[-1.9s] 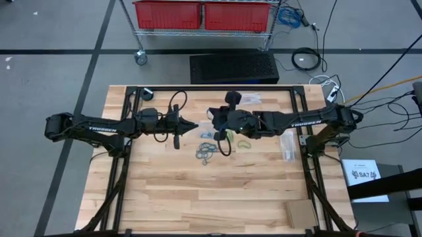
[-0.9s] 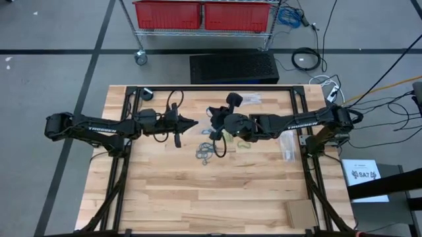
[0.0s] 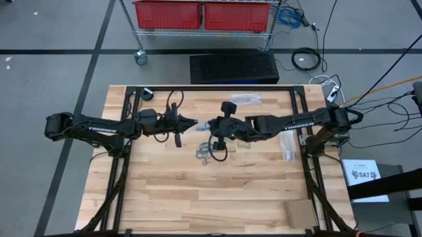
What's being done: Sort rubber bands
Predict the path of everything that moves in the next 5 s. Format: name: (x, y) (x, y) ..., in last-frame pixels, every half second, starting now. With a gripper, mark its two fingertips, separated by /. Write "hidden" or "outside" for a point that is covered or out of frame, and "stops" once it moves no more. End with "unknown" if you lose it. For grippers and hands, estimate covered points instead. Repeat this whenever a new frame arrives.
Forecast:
clear zip bag: (206, 127) (203, 127) (204, 129) (205, 133) (206, 135) (202, 127) (192, 118) (187, 123) (198, 126) (198, 128) (194, 128)
blue rubber bands: (203, 129) (200, 132) (206, 146) (205, 142) (206, 141) (201, 132) (193, 120) hidden (187, 134) (188, 128) (189, 129)
robot's left gripper: (198, 122)/(198, 122) (199, 128)/(199, 128) (199, 130)/(199, 130) (199, 130)/(199, 130) (199, 130)/(199, 130) (198, 126)/(198, 126) (179, 108)/(179, 108) (189, 120)/(189, 120) (207, 122)/(209, 127) (198, 116)/(200, 121) (198, 118)/(199, 122)
robot's right gripper: (209, 121)/(209, 121) (208, 118)/(208, 118) (206, 120)/(208, 115) (206, 124)/(207, 120) (206, 128)/(208, 119) (214, 126)/(217, 114) (227, 129)/(230, 118) (228, 140)/(230, 130) (225, 144)/(229, 135) (215, 128)/(220, 122) (204, 124)/(210, 120)

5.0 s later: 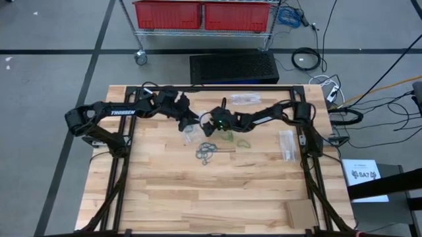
clear zip bag: (194, 128) (196, 133) (207, 124) (212, 124) (214, 125) (213, 127) stops
blue rubber bands: (189, 129) (192, 139) (207, 126) (210, 125) (212, 126) (212, 131) (212, 131) (214, 133) (218, 134) (215, 133) (213, 132)
robot's left gripper: (198, 118)/(199, 122) (197, 117)/(197, 120) (199, 116)/(199, 116) (205, 116)/(204, 122) (204, 113)/(203, 119) (205, 116)/(204, 123) (206, 116)/(205, 120) (206, 121)/(206, 122) (206, 126)/(206, 126) stops
robot's right gripper: (204, 124)/(210, 120) (208, 125)/(208, 125) (215, 120)/(215, 120) (220, 122)/(220, 122) (221, 124)/(221, 124) (220, 123)/(220, 123) (220, 123)/(220, 123) (220, 124)/(220, 124) (214, 128)/(215, 123) (209, 129)/(210, 122) (208, 124)/(210, 119)

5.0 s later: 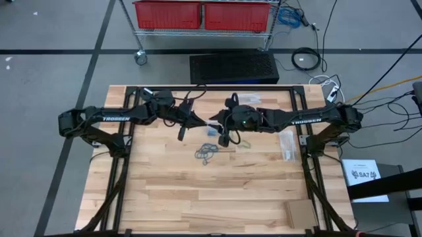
clear zip bag: (214, 128) (213, 129) (211, 129) (210, 129) (210, 128) (209, 128) (208, 127) (207, 127) (203, 126) (197, 124) (190, 121)
blue rubber bands: (213, 132) (212, 133) (210, 133) (209, 133) (207, 132) (206, 131) (205, 131) (205, 131) (201, 131) (195, 130) (190, 129)
robot's left gripper: (206, 125)/(206, 125) (207, 124)/(207, 124) (206, 123)/(206, 123) (204, 120)/(204, 120) (202, 120)/(202, 120) (202, 119)/(202, 119) (202, 120)/(202, 120) (202, 119)/(202, 120) (202, 118)/(202, 118) (199, 116)/(199, 116) (184, 111)/(184, 111)
robot's right gripper: (208, 124)/(210, 119) (209, 122)/(209, 122) (213, 123)/(213, 123) (221, 124)/(222, 123) (228, 125)/(228, 125) (232, 126)/(232, 126) (232, 126)/(232, 125) (226, 127)/(227, 119) (226, 123)/(226, 123) (229, 124)/(229, 123) (231, 124)/(232, 118)

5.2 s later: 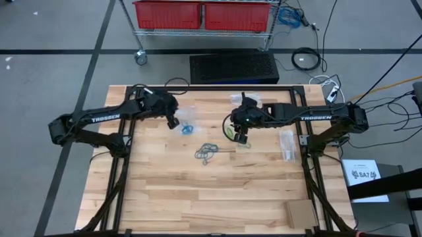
clear zip bag: (246, 99) (246, 99) (246, 99) (241, 107) (235, 114) (236, 114) (235, 113) (230, 113) (227, 119) (225, 124) (223, 128)
robot's left gripper: (176, 109)/(176, 109) (164, 114)/(165, 116) (179, 115)/(182, 120) (189, 116)/(190, 122) (188, 118)/(189, 123) (188, 118)/(189, 123) (189, 115)/(191, 121) (196, 116)/(197, 123) (205, 114)/(206, 123) (211, 117)/(211, 125) (211, 119)/(211, 119)
robot's right gripper: (231, 124)/(232, 118) (236, 124)/(238, 117) (243, 105)/(246, 101) (248, 107)/(248, 107) (238, 118)/(239, 116) (239, 117)/(241, 113) (239, 112)/(239, 112) (233, 114)/(233, 114) (230, 120)/(230, 120) (229, 124)/(229, 124) (228, 124)/(228, 124)

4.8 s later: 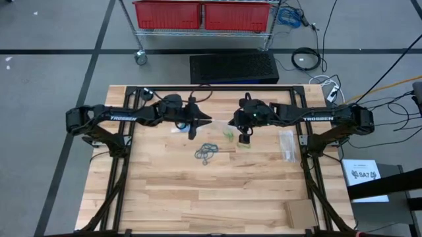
clear zip bag: (223, 128) (223, 127) (223, 127) (223, 126) (223, 126) (222, 127) (220, 127) (216, 127) (213, 128) (213, 130) (217, 129)
robot's right gripper: (228, 124)/(228, 124) (227, 123)/(227, 121) (214, 125)/(214, 119) (213, 123)/(213, 121) (214, 123)/(214, 123) (214, 123)/(214, 123) (215, 123)/(215, 119) (213, 130)/(213, 122) (214, 122)/(214, 122) (217, 126)/(217, 126) (225, 130)/(225, 130)

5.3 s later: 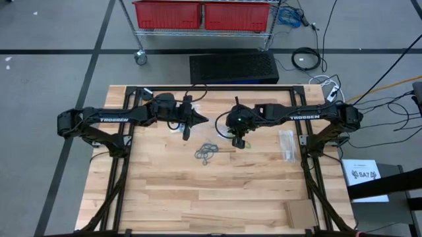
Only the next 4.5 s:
clear zip bag: (220, 128) (220, 128) (221, 131) (220, 131) (219, 131) (218, 131) (219, 129) (219, 131) (218, 137) (215, 141)
robot's left gripper: (208, 119)/(208, 119) (207, 120)/(207, 120) (206, 123)/(206, 123) (206, 123)/(206, 123) (206, 123)/(206, 123) (206, 123)/(206, 123) (206, 124)/(206, 124) (206, 124)/(206, 124) (206, 124)/(206, 124) (206, 129)/(206, 129)
robot's right gripper: (229, 132)/(229, 132) (233, 136)/(233, 132) (231, 133)/(232, 125) (220, 123)/(220, 123) (218, 125)/(218, 125) (216, 127)/(216, 127) (217, 124)/(217, 124) (217, 124)/(217, 124) (214, 131)/(214, 131) (209, 132)/(209, 132)

